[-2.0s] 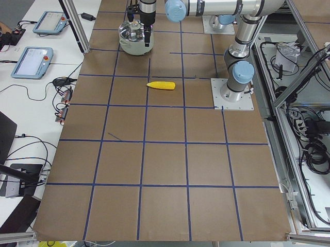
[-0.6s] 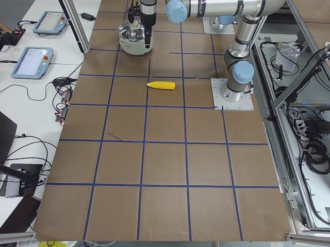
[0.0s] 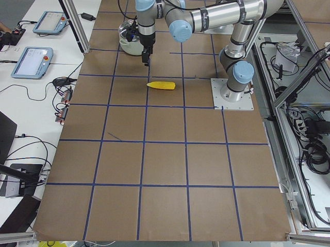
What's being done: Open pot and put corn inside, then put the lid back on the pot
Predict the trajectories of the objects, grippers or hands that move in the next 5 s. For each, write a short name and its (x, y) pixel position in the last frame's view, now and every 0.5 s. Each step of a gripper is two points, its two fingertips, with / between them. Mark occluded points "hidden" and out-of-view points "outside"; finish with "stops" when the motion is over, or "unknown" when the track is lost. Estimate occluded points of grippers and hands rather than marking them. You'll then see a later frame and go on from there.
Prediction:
yellow corn cob: (162, 85) (162, 85) (162, 85) (162, 85) (162, 85) (162, 85) (162, 85) (162, 85) (160, 81) (157, 73) (155, 69)
robot's left gripper: (147, 66)/(151, 55) (147, 74)/(150, 63) (150, 77)/(151, 66) (156, 83)/(156, 72) (161, 86)/(160, 76) (163, 87)/(162, 77) (163, 89)/(162, 79) (162, 89)/(161, 80) (161, 86)/(160, 83) (157, 76)/(157, 74) (154, 66)/(153, 64)
robot's right gripper: outside outside outside outside outside outside outside outside (139, 9)/(139, 2) (137, 19)/(136, 12) (135, 24)/(134, 17)

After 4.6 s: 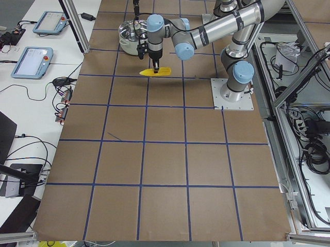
yellow corn cob: (156, 72) (155, 68) (154, 64) (155, 65) (155, 66) (153, 63) (152, 61) (148, 52) (143, 40) (138, 33) (133, 29)
glass pot lid: (136, 29) (136, 29) (136, 29) (136, 29) (136, 29) (135, 24) (134, 20) (136, 16) (140, 13) hidden hidden
robot's left gripper: (156, 73)/(156, 71) (154, 65)/(153, 63) (154, 65)/(154, 63) (155, 66)/(154, 64) (155, 67)/(155, 65) (153, 66)/(153, 64) (151, 64)/(151, 62) (150, 54)/(149, 52) (145, 42)/(144, 40) (135, 31)/(134, 29) (130, 27)/(129, 26)
robot's right gripper: (137, 20)/(136, 13) (135, 25)/(134, 18) (134, 27)/(134, 21) (134, 27)/(134, 23) (134, 27)/(134, 23) (134, 25)/(133, 21) (133, 18)/(133, 14) (134, 1)/outside outside outside outside

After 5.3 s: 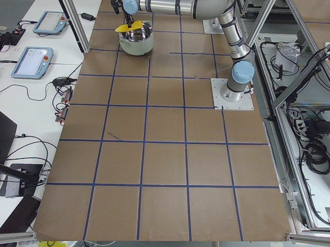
yellow corn cob: (129, 27) (131, 28) (132, 30) (134, 32) (136, 37) stops
robot's left gripper: (130, 28)/(129, 26) (131, 29)/(130, 28) (132, 30)/(131, 28) (134, 33)/(130, 26) (132, 32)/(128, 23) (126, 37)/(124, 27) (133, 48)/(133, 38) (143, 54)/(142, 43) (147, 53)/(146, 43) (145, 52)/(144, 41) (145, 52)/(144, 41)

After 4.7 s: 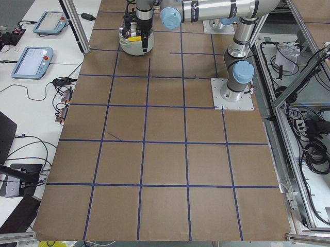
glass pot lid: hidden hidden (144, 11) (143, 16) (142, 19) (137, 18) (135, 19) (135, 21) (135, 24) (135, 26) (136, 29)
robot's right gripper: outside outside (146, 3)/outside (142, 11)/(142, 7) (142, 16)/(142, 12) (137, 14)/(137, 10) (134, 15)/(134, 11) (135, 18)/(134, 14) (135, 21)/(134, 18) (135, 24)/(134, 20) (135, 25)/(134, 21)

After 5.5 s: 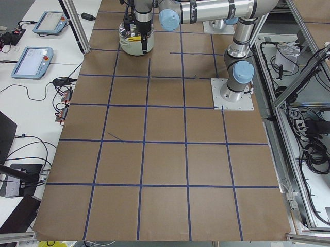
robot's right gripper: (135, 25)/(134, 21) (135, 25)/(134, 19) (135, 24)/(134, 16) (134, 15)/(133, 8) (136, 0)/outside outside outside outside stops

